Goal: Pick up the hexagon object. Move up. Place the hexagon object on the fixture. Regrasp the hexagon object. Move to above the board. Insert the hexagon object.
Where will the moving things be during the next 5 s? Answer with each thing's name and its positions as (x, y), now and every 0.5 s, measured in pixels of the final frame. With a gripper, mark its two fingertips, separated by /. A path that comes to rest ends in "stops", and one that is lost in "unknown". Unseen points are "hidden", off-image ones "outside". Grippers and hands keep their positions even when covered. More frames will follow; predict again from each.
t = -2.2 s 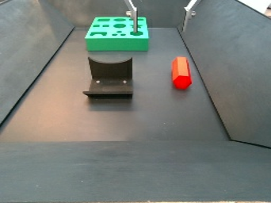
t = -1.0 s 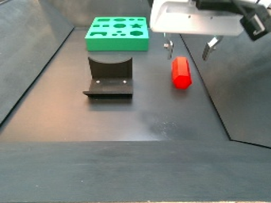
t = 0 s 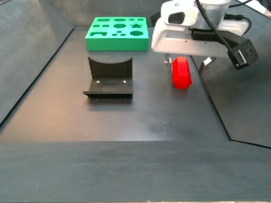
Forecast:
red hexagonal peg: (181, 73) (181, 73) (184, 73) (186, 72) (185, 69) (186, 64) (188, 55) (189, 48) (191, 42) (194, 34) (197, 24)
gripper: (169, 72)/(197, 74) (170, 77)/(198, 79) (176, 78)/(193, 80) (177, 77)/(189, 78) (176, 75)/(188, 76) (177, 68)/(190, 70) (179, 61)/(192, 62) (179, 54)/(193, 55) (180, 47)/(194, 49) (182, 40)/(196, 42) (184, 31)/(199, 33)

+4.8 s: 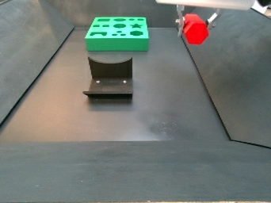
red hexagonal peg: (195, 29) (199, 16) (192, 6) (180, 2) (170, 0) (155, 12) (134, 18) (116, 21) (110, 38) (109, 63) (109, 70)
gripper: (184, 35)/(198, 37) (186, 22)/(202, 24) (179, 13)/(195, 13) (166, 8)/(182, 8) (157, 5)/(173, 5) (145, 16)/(161, 16) (124, 24)/(141, 23) (107, 26)/(125, 26) (101, 36)/(118, 36) (103, 66)/(118, 66) (103, 77)/(116, 77)

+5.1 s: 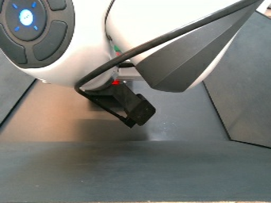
gripper: (102, 77)/(116, 77) (93, 74)/(124, 75) (88, 53)/(122, 53) (86, 32)/(122, 32) (90, 6)/(125, 4) (89, 8)/(124, 5) (89, 9)/(125, 6) (90, 8)/(127, 6) (90, 6)/(128, 5) (92, 6)/(131, 3) (92, 5)/(130, 3)

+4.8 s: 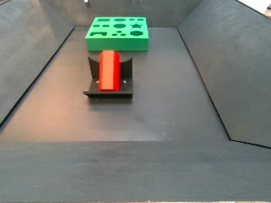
red hexagonal peg: (109, 71) (109, 71) (109, 71) (109, 71) (109, 71) (109, 71) (109, 71) (109, 71) (110, 62) (110, 46) (108, 25)
gripper: (92, 6)/(130, 2) (92, 5)/(130, 3) (91, 5)/(130, 2) (90, 5)/(129, 3) (92, 20)/(129, 17) (96, 45)/(130, 42) (97, 63)/(128, 61) (97, 70)/(127, 68) (105, 64)/(119, 63) (103, 45)/(118, 44) (101, 23)/(117, 22)

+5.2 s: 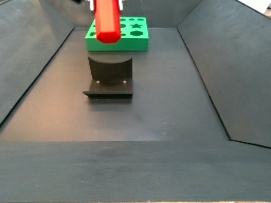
red hexagonal peg: (107, 16) (107, 0) hidden hidden hidden hidden hidden hidden (145, 0) (145, 2) (146, 5)
gripper: (100, 13)/(117, 12) outside outside outside outside outside outside outside outside outside outside/(150, 1)

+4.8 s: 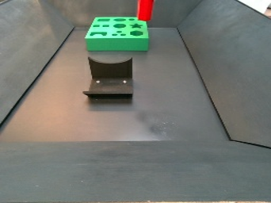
red hexagonal peg: (146, 4) (146, 7) (145, 9) (142, 10) (138, 12) (135, 15) (137, 17) (137, 18) (138, 19) (138, 19) (137, 21)
gripper: outside (140, 1)/(151, 3) (140, 3)/(150, 5) (137, 5)/(148, 7) (132, 7)/(143, 9) (129, 10)/(139, 12) (132, 13)/(142, 15) (132, 15)/(142, 17) (133, 15)/(143, 17) (133, 14)/(142, 17) (131, 17)/(141, 19)

